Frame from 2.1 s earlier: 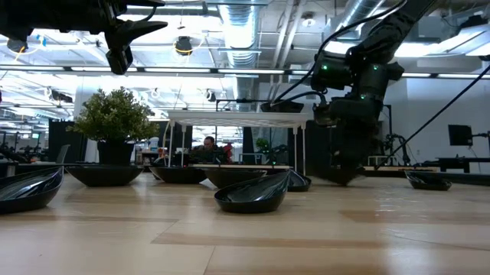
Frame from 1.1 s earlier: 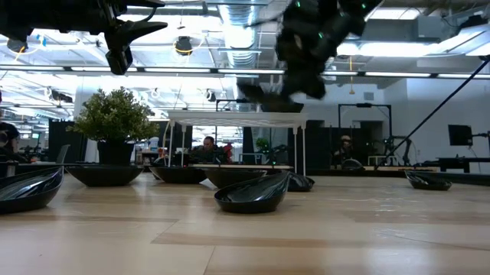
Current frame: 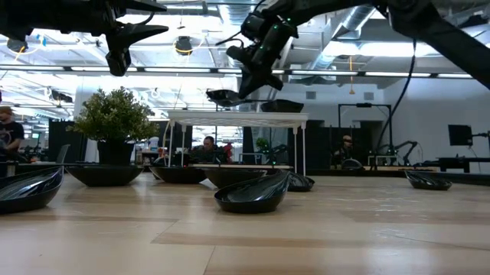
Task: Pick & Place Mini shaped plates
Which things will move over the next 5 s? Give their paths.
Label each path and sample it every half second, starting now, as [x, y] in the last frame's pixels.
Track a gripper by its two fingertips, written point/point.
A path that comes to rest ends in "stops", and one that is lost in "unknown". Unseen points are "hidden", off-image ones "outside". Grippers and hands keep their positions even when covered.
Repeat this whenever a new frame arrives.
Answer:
black teardrop mini plate: [226, 98] [230, 105] [230, 110] stops
robot's left gripper: [167, 37]/[166, 21] [167, 38]/[166, 22] [167, 39]/[166, 22] [167, 39]/[166, 23] [167, 43]/[166, 27] [168, 48]/[168, 33] [162, 65]/[162, 50] [160, 55]/[158, 37] [157, 42]/[153, 25] [149, 30]/[140, 13] [139, 42]/[130, 24]
robot's right gripper: [241, 99]/[241, 99] [246, 107]/[246, 107] [245, 107]/[247, 107] [246, 83]/[249, 84] outside outside outside [245, 15]/[246, 18] [248, 65]/[249, 67] [238, 125]/[239, 126] [226, 153]/[227, 149]

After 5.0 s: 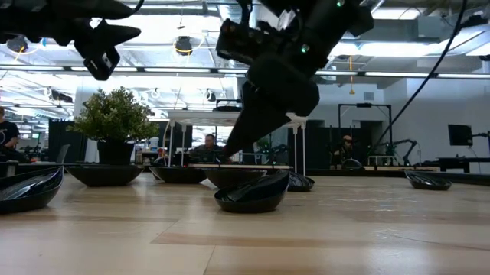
black teardrop mini plate: [235, 179] [235, 179] [237, 179] [238, 178] [235, 173] [224, 141] [222, 86] [224, 54] [228, 78] [231, 98] [231, 105]
robot's left gripper: [139, 42]/[130, 24] [133, 53]/[125, 35] [126, 52]/[117, 33] [126, 52]/[117, 32] [126, 52]/[117, 32] [126, 52]/[118, 33] [126, 52]/[118, 32] [135, 58]/[130, 39] [143, 64]/[142, 48] stops
robot's right gripper: [226, 153]/[227, 149] [227, 165]/[229, 160] [244, 176]/[244, 170] [247, 176]/[247, 174] [249, 174]/[249, 174] [233, 129]/[233, 129] [230, 65]/[230, 65] [229, 48]/[229, 48] [237, 73]/[237, 73] [237, 90]/[237, 90] [236, 91]/[236, 90]

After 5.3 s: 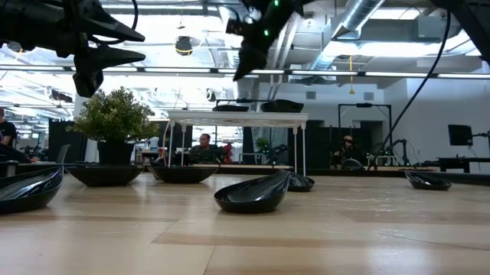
black teardrop mini plate: [104, 176] [104, 176] [104, 176] [104, 176] [104, 176] [104, 176] [104, 176] [104, 176] [109, 176] [115, 176] [127, 157]
robot's left gripper: [144, 65]/[143, 49] [143, 23]/[138, 6] [137, 26]/[134, 19] [112, 49]/[106, 45] [118, 80]/[118, 73] [107, 142]/[117, 129] [95, 160]/[107, 149] [93, 174]/[104, 166] [90, 185]/[101, 177] [98, 181]/[102, 177] [101, 177]/[101, 177]
robot's right gripper: [232, 81]/[233, 79] [216, 40]/[216, 40] [232, 61]/[233, 62] [268, 46]/[269, 48] stops

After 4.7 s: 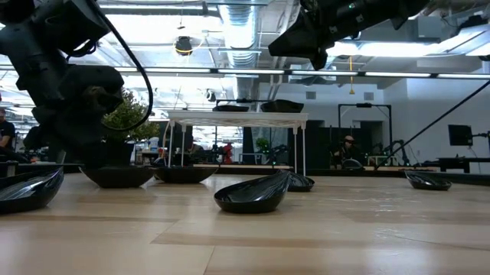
black teardrop mini plate: [117, 176] [134, 143] [150, 110] [161, 91] [162, 92] [164, 92] [165, 89] [170, 81] [180, 83] [195, 92] [231, 63]
robot's left gripper: [99, 179]/[100, 179] [105, 166]/[105, 166] [130, 119]/[130, 119] [140, 108]/[140, 108] [142, 108]/[142, 108] [143, 107]/[143, 107] [143, 105]/[143, 105] [152, 91]/[152, 91] [152, 91]/[153, 90] [148, 89]/[149, 86] [164, 71]/[165, 66]
robot's right gripper: [269, 48]/[269, 51] [269, 48]/[269, 51] [268, 43]/[269, 46] [268, 38]/[270, 49] [231, 48]/[239, 60] [179, 62]/[189, 70] [176, 75]/[189, 85] [182, 80]/[191, 87] [187, 84]/[187, 85] [201, 90]/[201, 90] [233, 61]/[233, 61]

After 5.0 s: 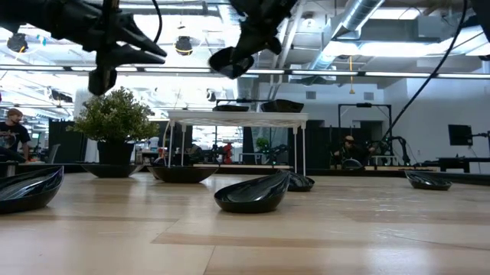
black teardrop mini plate: [231, 63] [243, 72] [243, 90] [240, 92] [237, 93] [234, 97] [229, 108] stops
robot's left gripper: [164, 71]/[165, 66] [167, 69]/[169, 64] [168, 68]/[170, 63] [168, 68]/[170, 64] [168, 67]/[170, 63] [169, 67]/[170, 62] [169, 66]/[170, 62] [168, 67]/[170, 62] [168, 65]/[169, 61] [167, 64]/[169, 60] [154, 103]/[155, 99]
robot's right gripper: [233, 61]/[233, 61] [242, 71]/[242, 71] [238, 85]/[238, 85] [232, 80]/[232, 80] [231, 80]/[231, 80] [231, 79]/[230, 79] [225, 73]/[225, 73] [205, 35]/[205, 35] [252, 66]/[252, 66] [287, 24]/[287, 24] [315, 50]/[315, 50]

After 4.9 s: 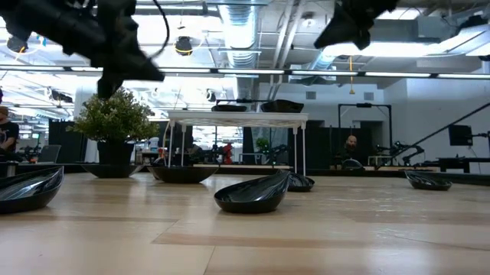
black teardrop mini plate: [183, 174] [183, 174] [183, 174] [183, 174] [183, 174] [183, 174] [183, 174] [183, 174] [177, 162] [171, 151] [162, 128]
robot's left gripper: [163, 89]/[163, 86] [155, 107]/[151, 99] [175, 130]/[169, 126] [175, 131]/[169, 127] [174, 131]/[167, 127] [174, 141]/[167, 142] [169, 168]/[162, 174] [165, 179]/[158, 188] [161, 185]/[159, 186] [166, 163]/[166, 163] [143, 129]/[143, 129]
robot's right gripper: [315, 45]/[315, 45] [301, 75]/[301, 75] [281, 84]/[281, 84] [269, 66]/[269, 66] [267, 41]/[267, 41] [277, 62]/[277, 62] [277, 63]/[277, 63] [277, 63]/[277, 63] [277, 63]/[277, 63] [274, 57]/[274, 57] [252, 66]/[253, 67]

